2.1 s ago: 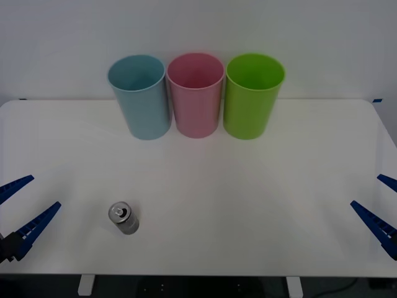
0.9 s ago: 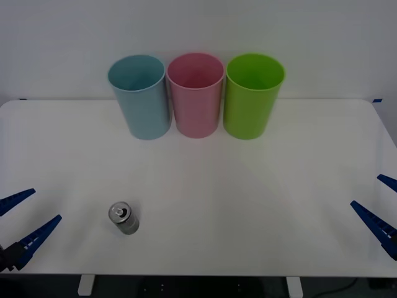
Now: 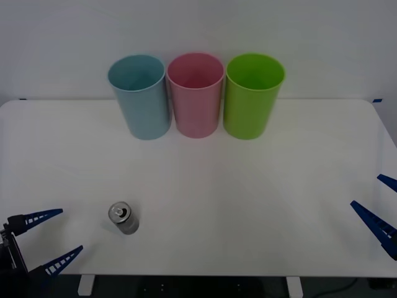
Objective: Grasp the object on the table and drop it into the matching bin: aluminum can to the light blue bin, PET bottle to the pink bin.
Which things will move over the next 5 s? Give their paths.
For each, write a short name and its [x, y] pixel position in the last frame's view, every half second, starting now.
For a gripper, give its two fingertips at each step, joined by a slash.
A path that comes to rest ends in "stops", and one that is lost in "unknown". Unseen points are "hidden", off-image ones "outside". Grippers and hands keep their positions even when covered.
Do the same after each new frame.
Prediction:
aluminum can: [123, 218] [123, 218] [123, 218] [123, 218] [123, 217] [122, 217] [121, 215] [118, 203] [115, 176] [95, 149] [75, 118]
robot's left gripper: [79, 244]/[60, 211] [97, 245]/[79, 212] [118, 236]/[99, 205] [132, 232]/[113, 202] [142, 227]/[123, 198] [142, 224]/[126, 199] [133, 211]/[131, 208] [128, 201]/[127, 199] [128, 170]/[126, 169] [106, 143]/[105, 142] [83, 111]/[81, 110]

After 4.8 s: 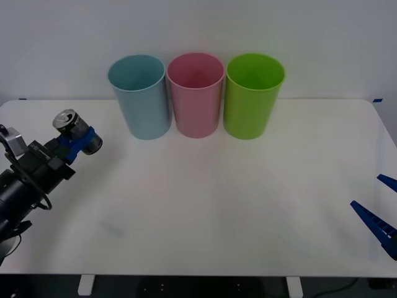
aluminum can: [78, 132] [72, 96] [84, 71] [97, 47] [110, 35] [121, 31] [123, 32] hidden hidden hidden hidden
robot's left gripper: [89, 125]/[87, 124] [82, 89]/[80, 89] [88, 52]/[86, 52] [105, 38]/[103, 37] [117, 29]/[115, 29] [128, 25]/[126, 25] [132, 26]/[126, 26] [145, 29]/[115, 26] [133, 38]/[106, 34] [112, 58]/[86, 52] [87, 90]/[63, 78]

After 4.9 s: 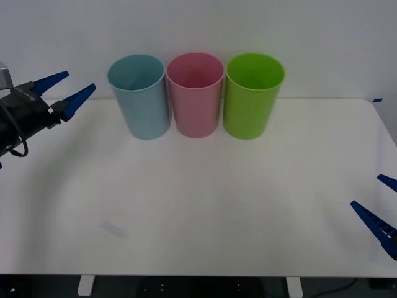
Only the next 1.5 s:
robot's left gripper: [90, 85]/[66, 74] [69, 116]/[44, 98] [43, 147]/[20, 124] [30, 169]/[6, 144]

